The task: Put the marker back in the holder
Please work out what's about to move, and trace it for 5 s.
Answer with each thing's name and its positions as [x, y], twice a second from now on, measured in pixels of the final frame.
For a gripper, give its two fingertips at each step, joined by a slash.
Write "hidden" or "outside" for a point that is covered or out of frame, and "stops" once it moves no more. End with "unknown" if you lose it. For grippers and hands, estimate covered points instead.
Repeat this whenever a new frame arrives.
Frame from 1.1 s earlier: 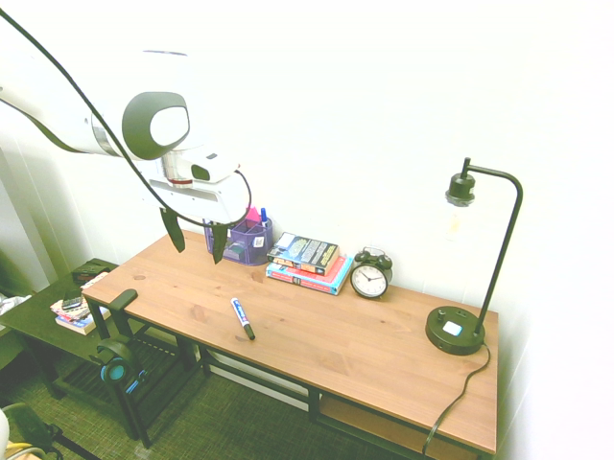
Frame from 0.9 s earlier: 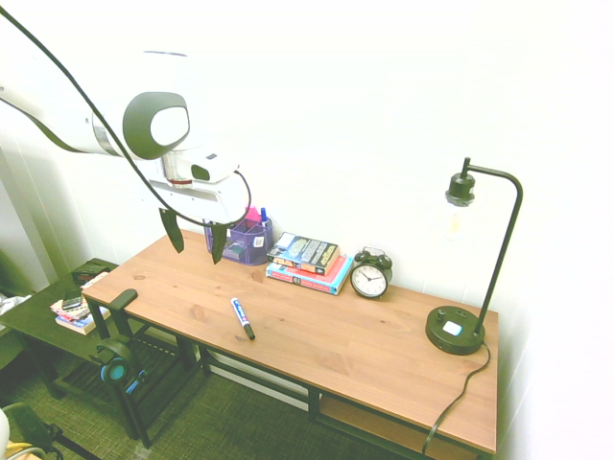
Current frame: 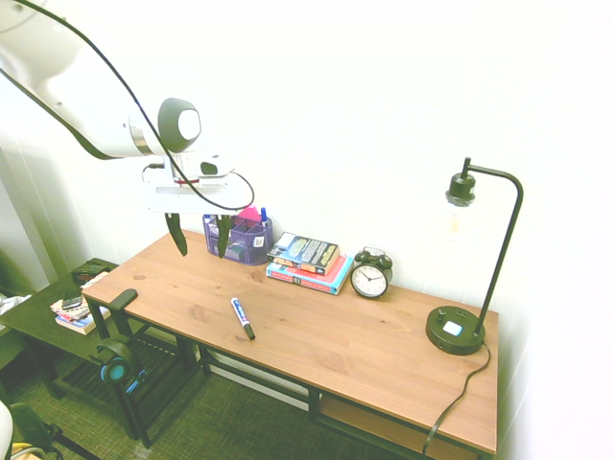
blue and white marker with black cap: [243, 318] [243, 318] [243, 318] [243, 318] [242, 319] [240, 321] [237, 319] [234, 302] [225, 233] [240, 208] [255, 210]
gripper: [223, 255]/[189, 253] [247, 288]/[214, 285] [258, 303]/[225, 303] [259, 310]/[226, 310] [256, 309]/[227, 310] [248, 310]/[235, 311] [243, 311]/[240, 311] [240, 290]/[237, 291] [226, 221]/[223, 220] [254, 197]/[252, 196] [254, 201]/[252, 200]

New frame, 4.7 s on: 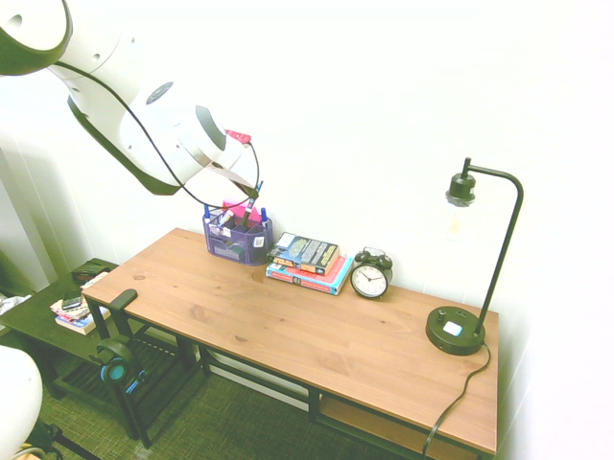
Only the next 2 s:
blue and white marker with black cap: [251, 205] [257, 211] [263, 208] [264, 216] [265, 222]
gripper: [255, 195]/[253, 194] [260, 202]/[258, 201] [268, 198]/[266, 197] [267, 206]/[265, 205] [274, 208]/[270, 205]

